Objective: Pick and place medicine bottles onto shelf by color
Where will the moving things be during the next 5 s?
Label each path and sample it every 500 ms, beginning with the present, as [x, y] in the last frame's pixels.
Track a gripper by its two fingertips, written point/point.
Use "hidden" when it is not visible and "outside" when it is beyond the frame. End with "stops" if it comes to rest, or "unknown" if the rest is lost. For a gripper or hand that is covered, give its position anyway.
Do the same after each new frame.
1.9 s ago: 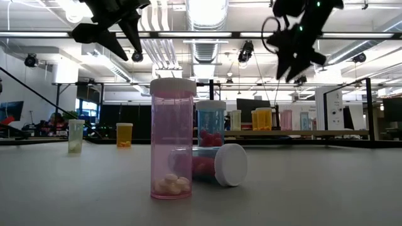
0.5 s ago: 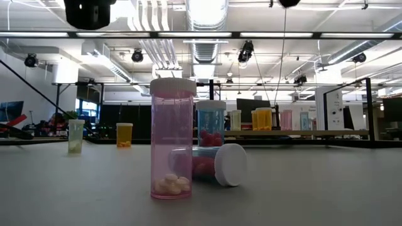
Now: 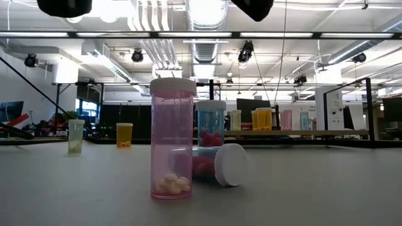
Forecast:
blue bottle with red pills: [211, 136] [211, 136] [211, 136] [211, 136] [211, 136] [211, 136] [211, 136] [211, 136] [211, 136] [227, 119] [248, 104]
robot's right gripper: outside [213, 30]/[211, 45] [213, 39]/[209, 56] [214, 68]/[205, 81] [205, 78]/[197, 91] [213, 94]/[204, 103] [208, 101]/[203, 110] [216, 115]/[212, 121] [209, 118]/[208, 124] [209, 119]/[208, 123] [246, 86]/[240, 90]

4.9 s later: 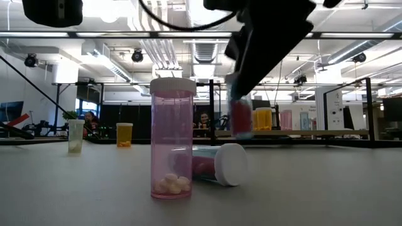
blue bottle with red pills: [240, 106] [280, 97] [302, 99] [308, 104] [311, 111] [312, 117] [311, 119] [307, 119] stops
robot's left gripper: outside outside [156, 22]/[165, 0] [163, 29]/[170, 16] [153, 17]/[160, 6] [154, 14]/[160, 3] [155, 15]/[161, 4] [155, 16]/[162, 5] [157, 19]/[164, 8] [160, 24]/[167, 12] [163, 27]/[170, 16]
robot's right gripper: [238, 91]/[233, 97] [280, 89]/[275, 90] [299, 91]/[302, 93] [307, 102]/[314, 102] [306, 108]/[314, 108] [307, 115]/[314, 114] [306, 115]/[312, 115] [302, 116]/[307, 115] stops

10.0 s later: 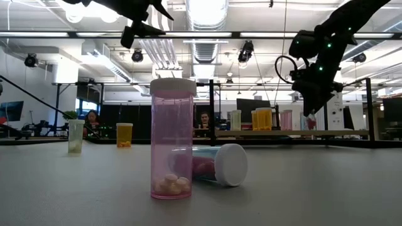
pale green bottle: [75, 137] [75, 137] [75, 137] [75, 137] [75, 137] [75, 137] [75, 137] [75, 137] [75, 137] [78, 136] [126, 125]
robot's left gripper: [165, 30]/[172, 18] [165, 30]/[172, 18] [176, 23]/[180, 9] [197, 29]/[202, 10] [145, 61]/[163, 43] [73, 81]/[98, 72] [44, 101]/[69, 100] [61, 120]/[83, 120] [68, 123]/[89, 123] [75, 122]/[86, 122] [96, 114]/[108, 113]
robot's right gripper: [305, 116]/[312, 114] [301, 109]/[308, 107] [285, 79]/[292, 80] [271, 61]/[277, 65] [272, 62]/[277, 66] [274, 67]/[278, 71] [270, 66]/[275, 70] stops

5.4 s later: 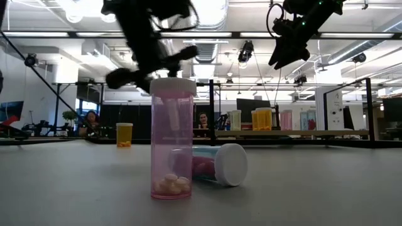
pale green bottle: [173, 115] [213, 113] [211, 134] stops
robot's left gripper: [165, 107]/[174, 104] [206, 104]/[215, 101] [204, 124]/[213, 122] [204, 127]/[213, 125] [203, 128]/[218, 124] [204, 95]/[223, 85] [157, 58]/[173, 52] [124, 60]/[139, 58] [118, 65]/[133, 64] [116, 68]/[130, 67] [115, 70]/[129, 69]
robot's right gripper: [269, 65]/[274, 69] [269, 66]/[274, 70] [272, 71]/[276, 75] [272, 71]/[276, 75] [272, 71]/[276, 75] [268, 66]/[271, 72] [241, 50]/[240, 59] [226, 72]/[222, 80] [213, 93]/[212, 97] [211, 114]/[211, 116] [206, 123]/[207, 124]

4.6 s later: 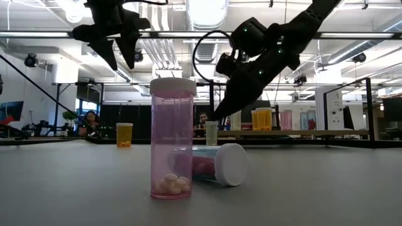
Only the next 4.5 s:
pale green bottle: [212, 135] [212, 135] [212, 135] [228, 118] [245, 110] [242, 116] [240, 119] stops
robot's right gripper: [211, 118]/[212, 119] [206, 123]/[207, 124] [207, 126]/[208, 127] [217, 110]/[217, 112] [239, 103]/[243, 104] [237, 107]/[242, 108] [235, 110]/[240, 111] [236, 111]/[241, 112] [235, 111]/[241, 113] [232, 102]/[240, 105]

